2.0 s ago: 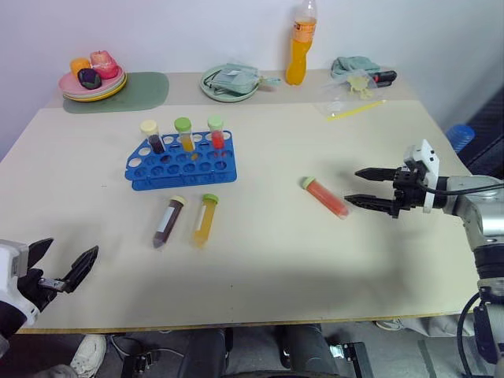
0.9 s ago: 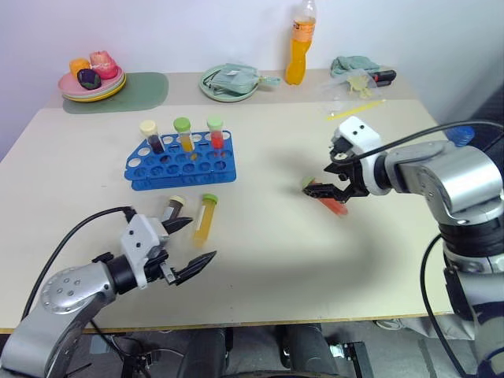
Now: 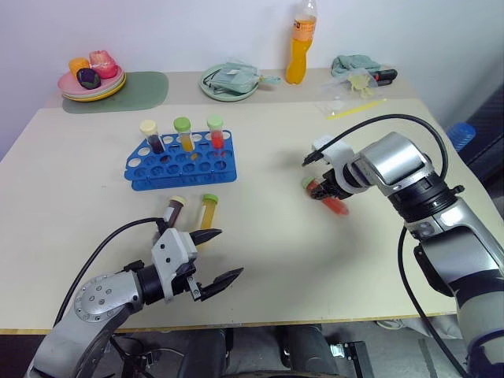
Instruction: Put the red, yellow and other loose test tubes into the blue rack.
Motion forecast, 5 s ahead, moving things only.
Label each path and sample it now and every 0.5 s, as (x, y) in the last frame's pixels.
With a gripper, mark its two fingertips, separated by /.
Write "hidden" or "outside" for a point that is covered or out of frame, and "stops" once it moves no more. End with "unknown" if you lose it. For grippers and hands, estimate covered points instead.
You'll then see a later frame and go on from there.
red test tube with light green cap: (325, 196) (271, 152) (213, 141) (212, 143) (209, 143) (207, 144) (206, 145) (206, 146) (206, 146) (214, 157) (217, 156)
left gripper: (222, 231)/(243, 268) (206, 221)/(232, 253) (137, 188)/(176, 201) (134, 187)/(175, 199) (137, 188)/(177, 201) (139, 191)/(178, 204) (138, 195)/(176, 209) (138, 195)/(176, 208) (137, 194)/(176, 208) (140, 194)/(179, 208) (170, 191)/(207, 196)
right gripper: (311, 195)/(323, 183) (261, 153)/(272, 142) (204, 133)/(221, 129) (202, 134)/(218, 130) (199, 135)/(215, 131) (197, 139)/(214, 131) (192, 148)/(215, 131) (188, 141)/(216, 123) (189, 135)/(217, 120) (193, 141)/(221, 123) (259, 185)/(270, 151)

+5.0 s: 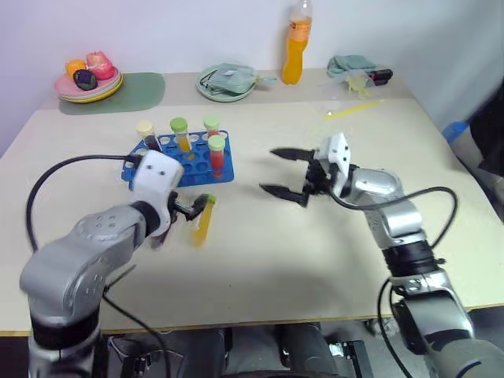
yellow test tube with green cap: (204, 220) (204, 220) (204, 220) (207, 217) (190, 185) (170, 146) (187, 142) (193, 144) (192, 145) (193, 149) (189, 157)
left gripper: (170, 191)/(207, 196) (191, 197)/(225, 204) (190, 207)/(222, 216) (202, 210)/(217, 214) (183, 178)/(199, 180) (161, 139)/(178, 139) (177, 132)/(195, 132) (184, 134)/(201, 133) (183, 135)/(201, 134) (181, 134)/(205, 137) (141, 127)/(182, 138)
right gripper: (259, 185)/(270, 151) (277, 243)/(269, 202) (275, 239)/(270, 198) (272, 239)/(267, 198) (263, 219)/(267, 185) (250, 194)/(267, 169) (249, 195)/(267, 169) stops

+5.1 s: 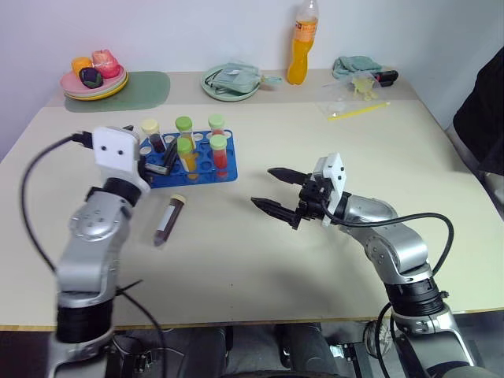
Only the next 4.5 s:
dark brown test tube with cream cap: (169, 220) (168, 220) (167, 220) (149, 189) (127, 140) (149, 137) (153, 147) (156, 152) (161, 160) (156, 161)
left gripper: (131, 125)/(176, 139) (138, 189)/(166, 198) (154, 202)/(173, 210) (143, 179)/(159, 182) (118, 133)/(135, 133) (138, 129)/(155, 129) (142, 140)/(160, 140) (144, 142)/(165, 142) (129, 156)/(164, 158) (73, 224)/(115, 231)
right gripper: (250, 198)/(268, 170) (253, 213)/(264, 180) (247, 225)/(257, 189) (242, 227)/(251, 191) (236, 227)/(245, 191) (235, 224)/(245, 188) (237, 222)/(248, 188) (237, 224)/(247, 188) (254, 217)/(265, 184) (336, 183)/(354, 161)

